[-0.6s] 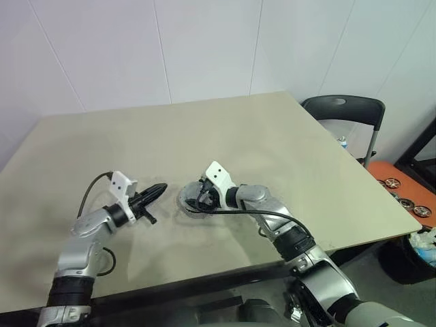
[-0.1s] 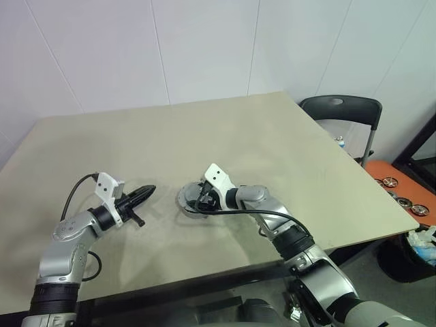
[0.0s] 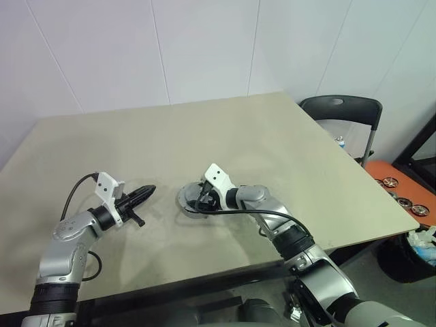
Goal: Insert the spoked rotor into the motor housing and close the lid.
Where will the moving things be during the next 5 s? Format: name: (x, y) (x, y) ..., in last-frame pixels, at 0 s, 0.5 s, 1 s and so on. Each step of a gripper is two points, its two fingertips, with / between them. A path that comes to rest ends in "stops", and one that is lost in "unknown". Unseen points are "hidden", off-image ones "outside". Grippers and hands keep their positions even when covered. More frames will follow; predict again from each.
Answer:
round grey lid: (196, 198) (197, 199) (198, 199) (198, 199) (198, 200) (198, 201) (195, 199) (192, 197) (193, 195) (196, 183) (198, 172)
round grey motor housing: (194, 202) (196, 202) (197, 202) (197, 202) (198, 203) (198, 204) (194, 203) (191, 202) (193, 199) (195, 187) (198, 175)
left gripper: (154, 185)/(155, 187) (155, 186)/(156, 187) (156, 186)/(158, 188) (167, 187)/(168, 188) (189, 189)/(190, 191) (204, 194)/(204, 196) (193, 193)/(193, 195) (182, 193)/(182, 195) (172, 195)/(172, 197) (168, 180)/(169, 182) (164, 166)/(166, 167)
right gripper: (187, 202)/(199, 193) (189, 205)/(201, 191) (190, 205)/(201, 188) (190, 204)/(202, 186) (191, 206)/(204, 188) (190, 208)/(205, 190) (190, 205)/(201, 196) (190, 203)/(196, 202) (189, 199)/(192, 203) (195, 185)/(197, 190) (201, 170)/(202, 177)

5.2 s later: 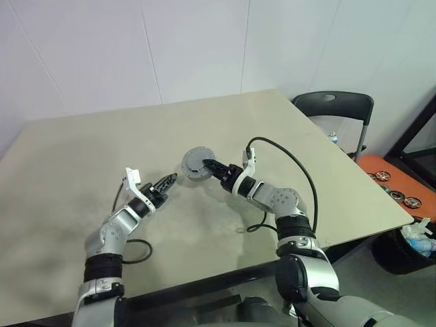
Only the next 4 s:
round grey lid: (198, 163) (197, 162) (190, 160) (162, 156) (135, 153) (113, 171) (101, 183) (108, 182) (109, 182)
round grey motor housing: (198, 166) (197, 165) (190, 163) (163, 160) (136, 156) (113, 176) (102, 187) (108, 185) (110, 185)
left gripper: (176, 174)/(176, 177) (187, 159)/(186, 167) (188, 157)/(186, 165) (158, 153)/(158, 161) (129, 149)/(130, 157) (108, 168)/(111, 176) (86, 180)/(100, 190) (75, 164)/(97, 148) (150, 166)/(170, 175)
right gripper: (202, 161)/(204, 169) (201, 160)/(202, 169) (199, 158)/(201, 167) (195, 154)/(199, 166) (191, 151)/(198, 164) (189, 153)/(197, 165) (191, 155)/(199, 166) (190, 159)/(193, 164) (208, 164)/(225, 157)

